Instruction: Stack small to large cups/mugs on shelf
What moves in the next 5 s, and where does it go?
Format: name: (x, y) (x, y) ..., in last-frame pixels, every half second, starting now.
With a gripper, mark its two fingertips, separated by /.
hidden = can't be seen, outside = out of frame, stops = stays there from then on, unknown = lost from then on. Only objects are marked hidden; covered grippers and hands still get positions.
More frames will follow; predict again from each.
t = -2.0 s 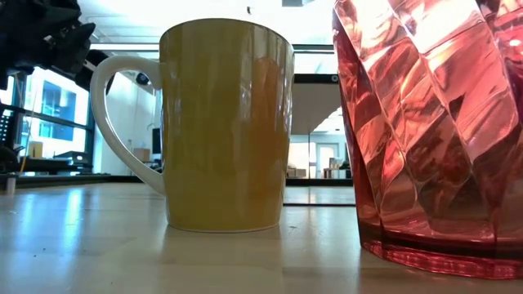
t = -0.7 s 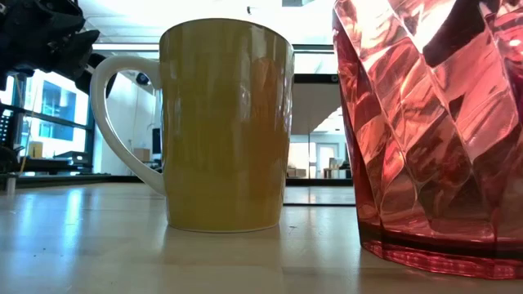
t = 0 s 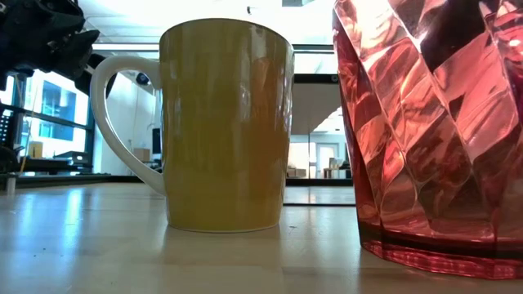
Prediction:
red faceted translucent cup: (454, 118) (462, 116) (459, 90) (409, 58) (358, 27) (313, 4) (286, 14) (280, 35) (280, 49) (277, 60) (274, 64)
robot's left gripper: (94, 32)/(84, 25) (94, 32)/(84, 25) (94, 33)/(84, 25) (96, 34)/(86, 26) (96, 44)/(86, 37) (93, 58)/(84, 51) (92, 70)/(83, 64) stops
robot's right gripper: (431, 76)/(432, 83) (430, 79)/(430, 79) (420, 66)/(420, 66) outside outside outside outside (300, 28)/(300, 28) (295, 46)/(295, 46) (297, 57)/(297, 57) (291, 67)/(291, 67)

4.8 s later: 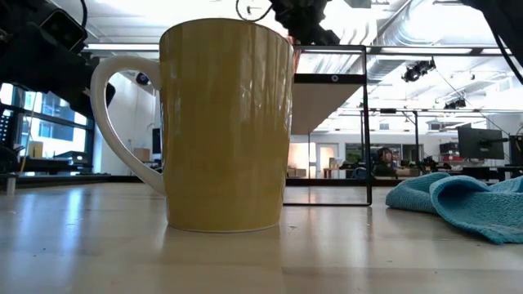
robot's left gripper: (95, 72)/(86, 65) (95, 72)/(86, 65) (95, 72)/(86, 65) (95, 72)/(86, 66) (95, 72)/(86, 66) (95, 72)/(86, 66) (95, 72)/(86, 66) (95, 72)/(86, 66) (87, 67)/(77, 60) outside outside
robot's right gripper: (294, 61)/(294, 61) (294, 69)/(294, 69) (293, 65)/(293, 65) (292, 61)/(292, 61) (292, 62)/(292, 62) (292, 66)/(292, 66) (290, 64)/(292, 65) (289, 63)/(292, 65) (292, 40)/(298, 46) outside outside

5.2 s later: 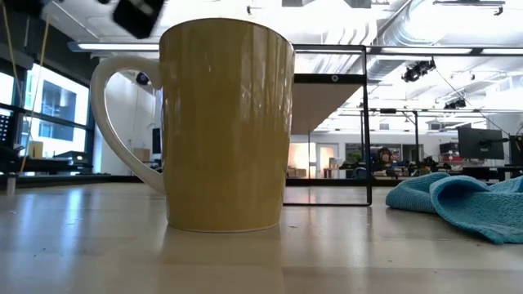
yellow mug with white handle: (217, 124) (217, 124) (217, 124) (217, 124) (217, 124) (217, 124) (218, 107) (237, 30) (262, 1) (275, 1) (267, 9)
robot's left gripper: outside outside outside (204, 22)/(190, 16) (191, 36)/(176, 31) (190, 47)/(175, 41) (199, 62)/(197, 62) outside outside outside outside

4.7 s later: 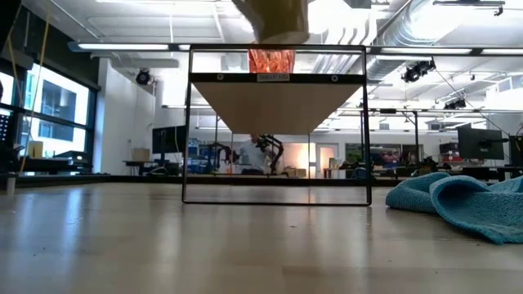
yellow mug with white handle: (274, 2) (263, 14) (258, 26) (262, 34) (267, 34) (269, 34) stops
robot's left gripper: outside outside outside (254, 9)/(254, 8) (258, 3)/(258, 3) (261, 0)/(261, 0) (262, 6)/(262, 6) (262, 7)/(259, 4) (264, 8)/(260, 3) outside outside

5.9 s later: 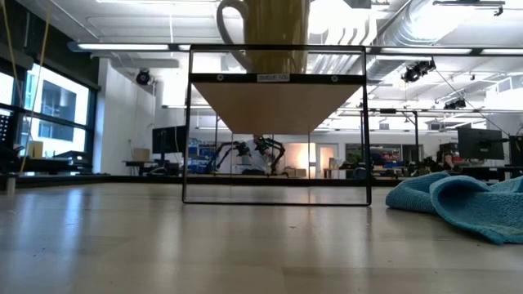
robot's left gripper: outside outside outside outside outside outside outside outside outside (161, 35)/(158, 31) (155, 30)/(152, 26)

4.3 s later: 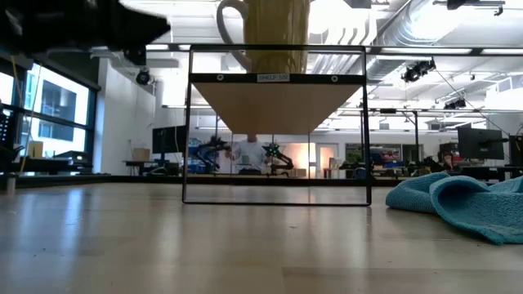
robot's left gripper: (168, 24)/(166, 20) (156, 33)/(153, 28) (155, 29)/(152, 25) (153, 22)/(150, 18) (154, 24)/(152, 20) (155, 26)/(153, 22) (155, 26)/(153, 22) (155, 27)/(153, 23) (156, 28)/(154, 24) stops
robot's right gripper: outside outside outside outside (420, 13)/(413, 20) (417, 9)/(411, 15) (409, 26)/(405, 30) (411, 30)/(405, 34) (405, 43)/(401, 47) (404, 68)/(399, 74) (411, 70)/(404, 77)

